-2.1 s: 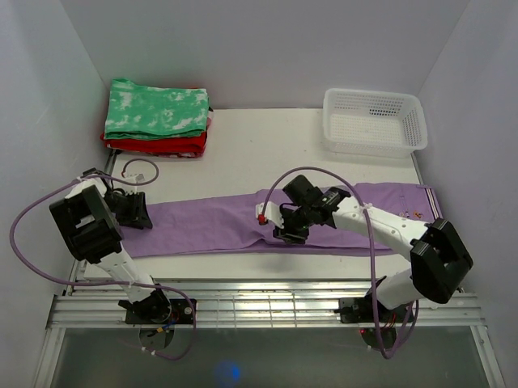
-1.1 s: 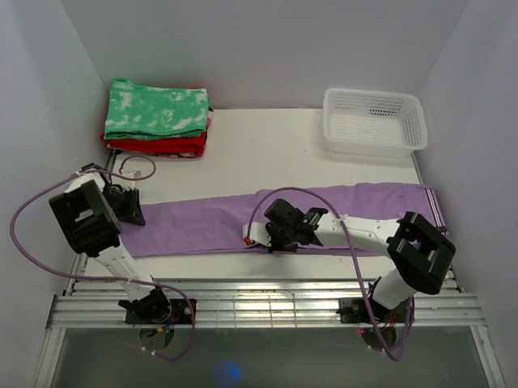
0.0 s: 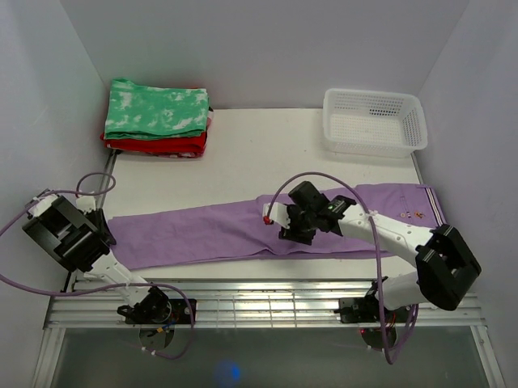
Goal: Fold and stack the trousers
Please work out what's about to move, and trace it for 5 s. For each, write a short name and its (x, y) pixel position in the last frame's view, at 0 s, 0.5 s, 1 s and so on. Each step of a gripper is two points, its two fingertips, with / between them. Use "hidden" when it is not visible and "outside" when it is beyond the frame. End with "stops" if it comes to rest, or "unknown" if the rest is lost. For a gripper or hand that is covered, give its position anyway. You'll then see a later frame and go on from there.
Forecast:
purple trousers: (285, 227) (285, 227) (285, 227) (285, 227) (283, 224) (282, 224) (281, 225) (273, 229) (273, 229) (272, 230) (269, 237)
robot's left gripper: (110, 244)/(116, 242) (108, 241)/(117, 238) (118, 219)/(130, 219) (134, 225)/(134, 225) (116, 214)/(127, 213) (96, 221)/(111, 218) (108, 238)/(118, 235) (160, 145)/(176, 156) (262, 162)/(272, 176) (272, 154)/(283, 163) (298, 178)/(310, 190)
robot's right gripper: (294, 240)/(296, 224) (321, 239)/(323, 227) (379, 199)/(391, 191) (385, 238)/(396, 232) (386, 239)/(395, 233) (377, 220)/(389, 211) (366, 236)/(373, 229) (346, 250)/(352, 237) (346, 193)/(354, 181) (347, 211)/(347, 211) (345, 218)/(345, 218)

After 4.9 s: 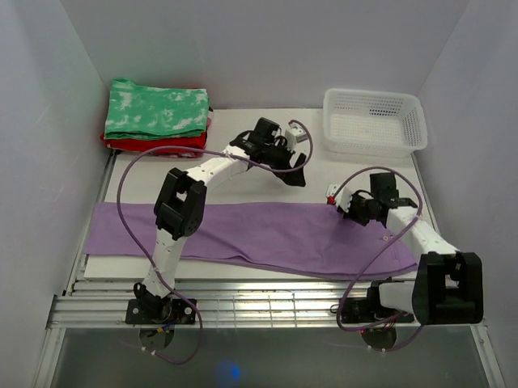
purple trousers: (270, 237) (269, 240) (266, 235) (264, 232) (259, 232) (260, 233) (261, 236) (262, 235) (265, 224) stops
robot's left gripper: (293, 173)/(305, 185) (307, 197)/(320, 205) (320, 216)/(328, 218) (320, 213)/(320, 213) (311, 210)/(311, 210) (299, 201)/(301, 210) (276, 159)/(290, 181) (298, 226)/(299, 246) (275, 206)/(279, 216) (289, 211)/(291, 227) (266, 232)/(267, 243)
robot's right gripper: (346, 214)/(346, 214) (345, 226)/(345, 226) (345, 202)/(345, 202) (354, 219)/(354, 200) (375, 217)/(380, 204) (376, 223)/(379, 216) (384, 242)/(389, 232) (400, 228)/(410, 219) (395, 226)/(403, 222) (404, 211)/(414, 205) (395, 244)/(401, 241)

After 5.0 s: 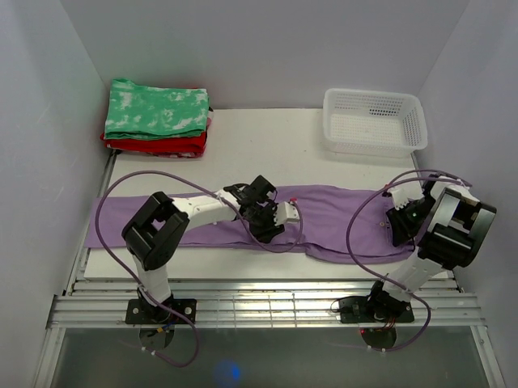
robot's left gripper: (267, 231)/(268, 243) (282, 219)/(284, 234) (307, 224)/(310, 239) (315, 239)/(316, 256) (314, 245)/(314, 245) (316, 243)/(316, 245) (319, 250)/(319, 250) (315, 262)/(315, 262) (315, 259)/(315, 259) (306, 246)/(308, 251) (314, 149)/(323, 160)
robot's right gripper: (395, 245)/(401, 242) (402, 217)/(410, 211) (396, 243)/(399, 233) (407, 246)/(410, 236) (409, 247)/(412, 238) (410, 248)/(413, 238) (414, 243)/(417, 234) (416, 235)/(421, 227) (387, 221)/(393, 217) (392, 245)/(397, 242) (394, 245)/(398, 240)

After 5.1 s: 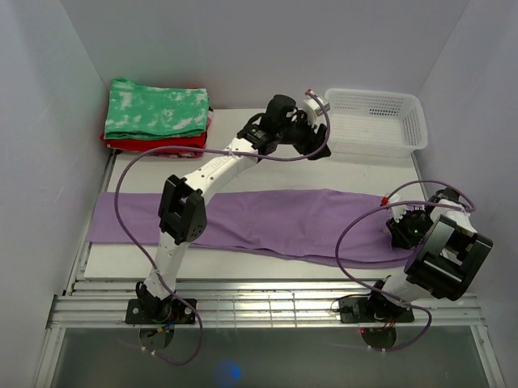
purple trousers: (268, 224) (270, 224) (271, 225) (271, 226) (277, 226) (282, 225) (285, 219) (284, 213) (282, 212) (281, 212) (270, 212)
robot's left gripper: (322, 145)/(331, 155) (324, 189)/(334, 195) (333, 197)/(337, 199) (323, 195)/(323, 195) (262, 154)/(276, 162) (179, 227)/(193, 230) (178, 197)/(192, 199) (113, 184)/(134, 182) (116, 195)/(135, 193) (131, 196)/(133, 196) (107, 179)/(107, 179)
robot's right gripper: (394, 245)/(398, 240) (397, 243)/(401, 237) (399, 241)/(402, 235) (399, 238)/(401, 233) (411, 239)/(414, 236) (407, 237)/(422, 223) (390, 243)/(401, 234) (392, 242)/(407, 231) (395, 237)/(411, 225) (397, 234)/(411, 223) (396, 230)/(411, 219)

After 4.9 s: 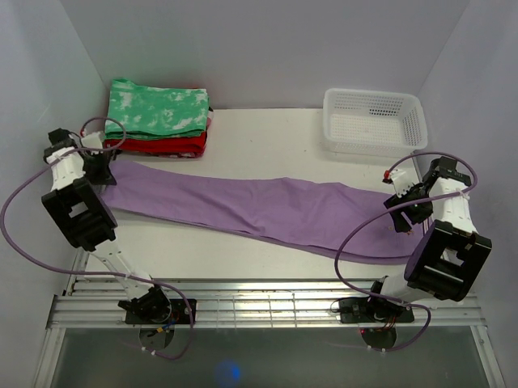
purple trousers: (273, 212) (256, 211) (281, 215) (287, 216) (291, 217) (291, 216) (291, 216) (291, 216) (291, 216) (291, 216) (251, 208)
robot's left gripper: (115, 183)/(115, 183) (125, 166)/(125, 166) (211, 178)/(211, 178) (246, 186)/(246, 186) (258, 205)/(258, 205) (251, 203)/(270, 209) (193, 201)/(206, 210) (160, 202)/(176, 199) (173, 207)/(183, 200) (186, 204)/(186, 204) (152, 179)/(152, 179)
robot's right gripper: (397, 230)/(411, 219) (394, 227)/(409, 216) (395, 228)/(410, 218) (396, 229)/(411, 219) (397, 230)/(413, 219) (396, 232)/(411, 222) (341, 200)/(348, 188) (284, 216)/(287, 207) (282, 219)/(285, 211) (287, 211)/(295, 195) (360, 200)/(378, 189)

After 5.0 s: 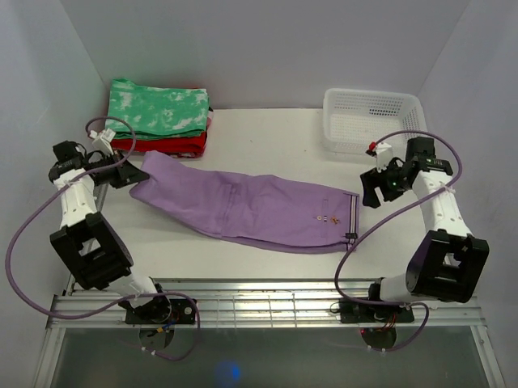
purple trousers: (247, 207) (255, 207) (264, 209) (274, 210) (283, 212) stops
robot's left gripper: (150, 176)/(150, 176) (192, 167)/(192, 167) (258, 174)/(258, 174) (304, 203)/(304, 203) (332, 209)/(332, 209) (325, 216)/(342, 219) (269, 179)/(282, 184) (228, 203)/(238, 202) (223, 165)/(229, 170) (228, 173)/(233, 178) (230, 174)/(235, 179)
robot's right gripper: (362, 203)/(380, 192) (350, 224)/(363, 223) (340, 227)/(346, 229) (338, 228)/(338, 228) (336, 228)/(336, 228) (338, 229)/(339, 230) (349, 197)/(356, 196) (329, 237)/(332, 235) (345, 197)/(348, 193) (259, 212)/(260, 201) (231, 249)/(229, 234)

